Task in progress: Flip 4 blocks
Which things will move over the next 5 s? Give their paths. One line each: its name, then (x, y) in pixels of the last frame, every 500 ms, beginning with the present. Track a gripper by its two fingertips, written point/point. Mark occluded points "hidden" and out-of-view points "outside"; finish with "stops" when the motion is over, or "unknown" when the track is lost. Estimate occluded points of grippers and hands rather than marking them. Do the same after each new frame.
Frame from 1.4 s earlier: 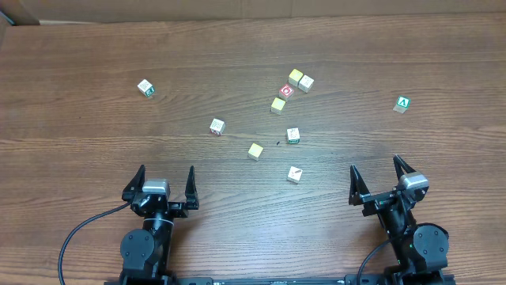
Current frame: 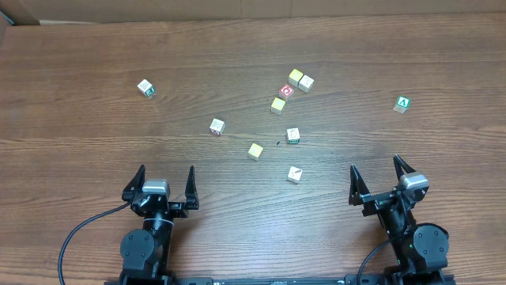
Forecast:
robot's left gripper: (147, 166)/(189, 168) (147, 166)/(189, 168) (147, 163)/(190, 166) (159, 132)/(201, 137) (181, 149)/(217, 148) (185, 145)/(220, 142) stops
robot's right gripper: (353, 166)/(393, 157) (353, 166)/(393, 157) (350, 166)/(388, 155) (319, 137)/(350, 133) (282, 173)/(314, 172) (283, 164)/(318, 172) (290, 168)/(317, 183) (283, 167)/(303, 177) (288, 171)/(297, 175) (300, 179)/(310, 181) (301, 214)/(311, 214)

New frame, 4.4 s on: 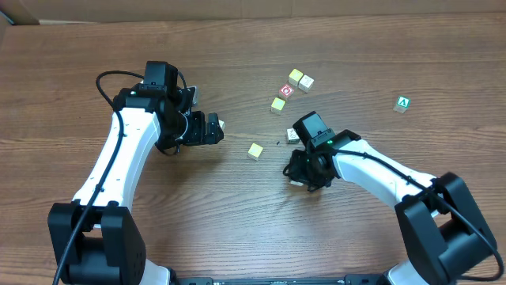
white block with hammer picture: (297, 178) hidden hidden hidden (310, 222) stops
robot's left gripper: (186, 140)/(220, 136) (186, 141)/(220, 137) (185, 145)/(220, 141) (185, 145)/(220, 141) (185, 145)/(220, 141) (195, 140)/(227, 139) (244, 147)/(266, 157) (247, 145)/(261, 152) (250, 150)/(256, 153) (249, 152)/(253, 153) (273, 182)/(276, 183)
robot's right gripper: (294, 176)/(303, 179) (299, 200)/(309, 201) (307, 222)/(317, 223) (303, 220)/(317, 222) (302, 211)/(323, 213) (292, 145)/(334, 157) (323, 145)/(365, 162) (326, 151)/(370, 168) (327, 152)/(370, 169) (329, 155)/(371, 171) (335, 162)/(376, 177)

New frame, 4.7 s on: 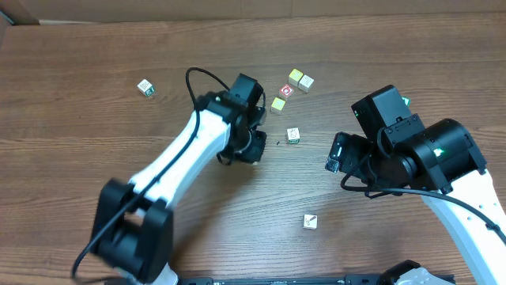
yellow-faced block: (253, 158) hidden hidden hidden hidden hidden (292, 222) stops
robot's left gripper: (252, 156)/(255, 157) (283, 215)/(287, 215) (292, 224)/(295, 224) (293, 224)/(296, 223) (291, 223)/(298, 223) (286, 222)/(300, 221) (277, 211)/(299, 211) (275, 221)/(275, 221) (280, 221)/(280, 221) (282, 217)/(282, 217) (286, 218)/(286, 218)
robot's right gripper: (332, 160)/(372, 175) (342, 167)/(384, 183) (349, 174)/(392, 190) stops

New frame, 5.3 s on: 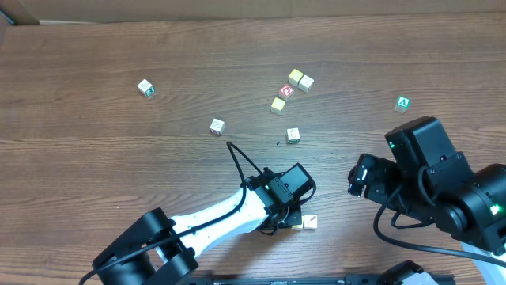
robot's left gripper: (286, 219)/(287, 219) (287, 220)/(287, 220) (287, 220)/(287, 220) (287, 220)/(287, 220) (264, 206)/(270, 204) (227, 151)/(250, 153) (209, 118)/(238, 130) (214, 121)/(232, 129) (212, 124)/(222, 128) (214, 129)/(216, 129) (231, 142)/(233, 142)

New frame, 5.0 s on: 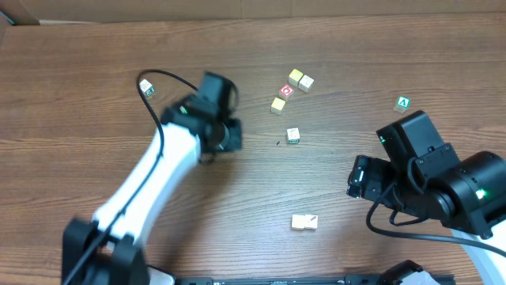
robot's left gripper: (231, 142)/(233, 142) (272, 220)/(275, 220) (274, 224)/(276, 224) (277, 218)/(279, 218) (282, 216)/(284, 216) (283, 216)/(285, 216) (284, 219)/(287, 219) (282, 223)/(285, 222) (275, 225)/(289, 225) (276, 224)/(289, 224) (268, 218)/(283, 218)

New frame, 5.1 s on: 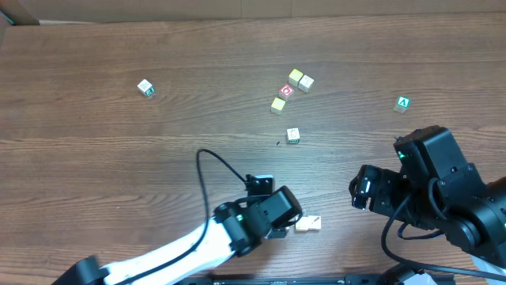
robot's left gripper: (269, 218)/(273, 217) (270, 232)/(270, 232) (270, 228)/(270, 228) (276, 224)/(276, 224) (280, 223)/(280, 223) (277, 227)/(277, 227) (256, 189)/(281, 190) (265, 145)/(285, 144) (285, 131)/(303, 130) (292, 134)/(302, 134) (290, 138)/(294, 137)

